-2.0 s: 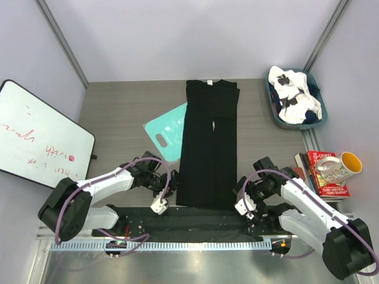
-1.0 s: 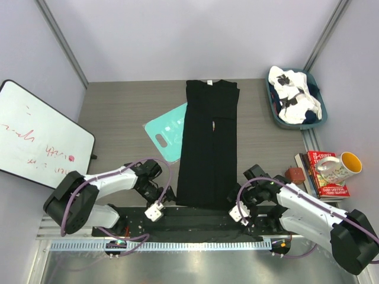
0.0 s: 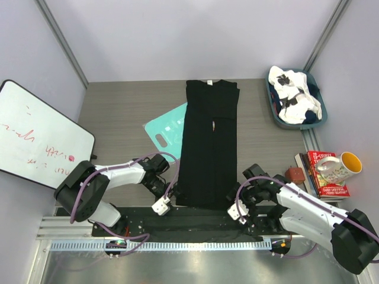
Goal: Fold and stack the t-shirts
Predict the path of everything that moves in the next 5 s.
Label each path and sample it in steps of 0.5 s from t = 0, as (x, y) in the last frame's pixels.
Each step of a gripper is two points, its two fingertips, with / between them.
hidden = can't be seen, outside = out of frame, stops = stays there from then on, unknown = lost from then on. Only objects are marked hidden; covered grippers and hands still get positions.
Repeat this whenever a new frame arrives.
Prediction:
black t-shirt: (210, 145) (210, 145) (210, 145) (210, 145) (210, 145) (210, 145) (210, 145) (210, 143) (211, 140) (211, 135) (210, 131)
robot's left gripper: (185, 198)/(174, 208) (185, 198)/(174, 208) (186, 198)/(175, 207) (186, 200)/(178, 207) (183, 204)/(180, 207) (184, 204)/(181, 207) (190, 199)/(183, 206) (188, 200)/(182, 205) (188, 185)/(188, 185) (190, 171)/(190, 171) (191, 167)/(191, 167)
robot's right gripper: (238, 211)/(226, 196) (232, 201)/(220, 186) (239, 210)/(225, 196) (236, 208)/(225, 197) (234, 207)/(228, 200) (233, 206)/(230, 203) (233, 206)/(230, 202) (233, 206)/(230, 202) (230, 200)/(230, 199) (227, 189)/(226, 189) (224, 171)/(224, 170)

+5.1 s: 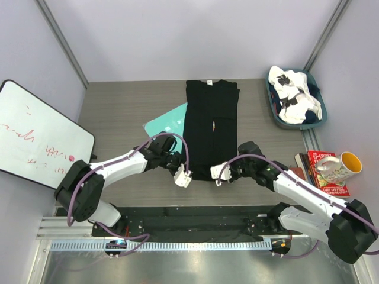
black t-shirt: (210, 131) (210, 128) (210, 125) (211, 123) stops
robot's left gripper: (190, 166)/(190, 166) (192, 153)/(192, 153) (192, 142)/(192, 142) (194, 133)/(194, 133) (197, 127)/(197, 127) (197, 119)/(196, 124) (192, 106)/(193, 119) (186, 126)/(181, 143) (191, 140)/(183, 156) (193, 140)/(186, 154) (189, 154)/(189, 154)
robot's right gripper: (224, 165)/(224, 165) (227, 154)/(227, 154) (229, 142)/(229, 142) (231, 131)/(231, 131) (233, 127)/(233, 127) (232, 123)/(236, 113) (238, 114)/(245, 103) (236, 141)/(240, 127) (232, 162)/(233, 148) (231, 162)/(231, 153) (230, 156)/(230, 156)

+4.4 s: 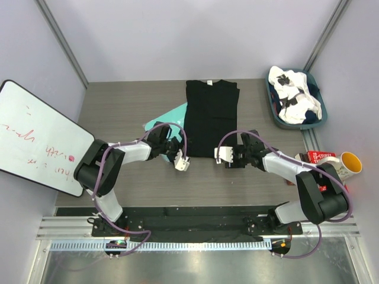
black t-shirt: (211, 120) (209, 122) (208, 123) (206, 125) (202, 143) (200, 154) (200, 154) (201, 151) (201, 148) stops
robot's left gripper: (193, 139)/(185, 155) (189, 153)/(188, 154) (188, 155)/(188, 155) (183, 158)/(183, 158) (172, 174)/(172, 174) (174, 168)/(174, 168) (176, 154)/(176, 154) (179, 140)/(179, 140) (179, 119)/(178, 136) (174, 100)/(178, 119) (172, 124)/(181, 136)
robot's right gripper: (231, 162)/(231, 152) (231, 157)/(230, 155) (231, 156)/(231, 156) (231, 152)/(231, 152) (232, 172)/(232, 171) (230, 166)/(230, 166) (226, 149)/(226, 148) (226, 136)/(226, 136) (227, 126)/(229, 110) (229, 125)/(234, 109) (229, 144)/(235, 129)

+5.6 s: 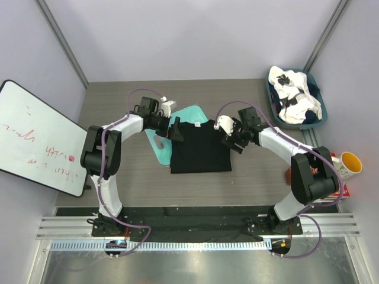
black t-shirt: (201, 147) (201, 147) (201, 147) (202, 147) (199, 144) (190, 134) (172, 127) (158, 121) (148, 117) stops
robot's left gripper: (172, 136)/(184, 140) (168, 139)/(180, 141) (173, 139)/(184, 141) (179, 142)/(186, 142) (182, 142)/(182, 142) (174, 122)/(174, 122) (139, 108)/(139, 108) (133, 109)/(133, 109) (133, 109)/(133, 109) (133, 109)/(133, 109) (131, 105)/(131, 105)
robot's right gripper: (233, 148)/(239, 135) (232, 152)/(238, 140) (229, 150)/(234, 138) (226, 145)/(231, 133) (226, 144)/(231, 133) (228, 143)/(233, 131) (228, 141)/(234, 129) (221, 137)/(226, 128) (198, 131)/(200, 127) (189, 128)/(189, 128) (193, 128)/(193, 128)

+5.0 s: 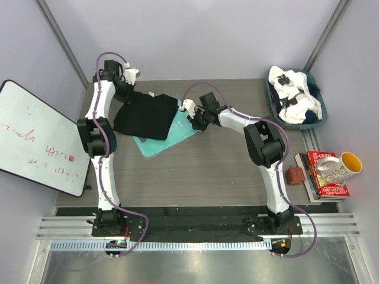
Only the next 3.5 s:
black t-shirt: (146, 115) (138, 113) (131, 110) (121, 106) (111, 103) (108, 102) stops
robot's left gripper: (131, 104)/(131, 104) (121, 108)/(121, 108) (111, 100)/(111, 100) (104, 97)/(104, 97) (92, 94)/(92, 94) (85, 91)/(99, 101) (119, 70)/(137, 80) (132, 100)/(151, 103)
robot's right gripper: (194, 128)/(194, 128) (205, 129)/(205, 129) (205, 128)/(205, 128) (205, 128)/(205, 128) (205, 129)/(205, 129) (206, 130)/(206, 129) (206, 133)/(210, 127) (219, 110)/(236, 98)

